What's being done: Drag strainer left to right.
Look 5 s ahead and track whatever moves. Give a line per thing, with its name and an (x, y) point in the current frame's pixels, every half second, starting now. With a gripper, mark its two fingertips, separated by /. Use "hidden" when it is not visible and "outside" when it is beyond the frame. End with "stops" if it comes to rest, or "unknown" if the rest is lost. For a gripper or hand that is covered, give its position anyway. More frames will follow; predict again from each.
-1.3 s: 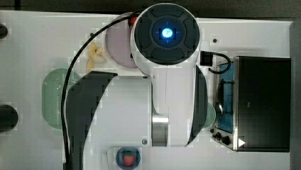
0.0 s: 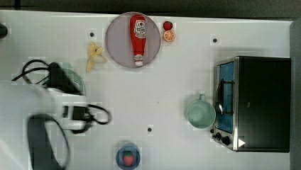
green oval strainer: (63, 99) (63, 99) (63, 99) (65, 100) (68, 102) (78, 98) (94, 97) (111, 97) (135, 99) (160, 101) (167, 102)
gripper: (84, 117)/(66, 94) (58, 126)/(50, 104) (73, 117)/(70, 97) (80, 115)/(79, 96) (86, 113)/(85, 95) (96, 108)/(96, 89) (111, 104)/(112, 86) (126, 107)/(127, 88) (150, 106)/(152, 87) (169, 109)/(171, 91) (177, 112)/(178, 93)

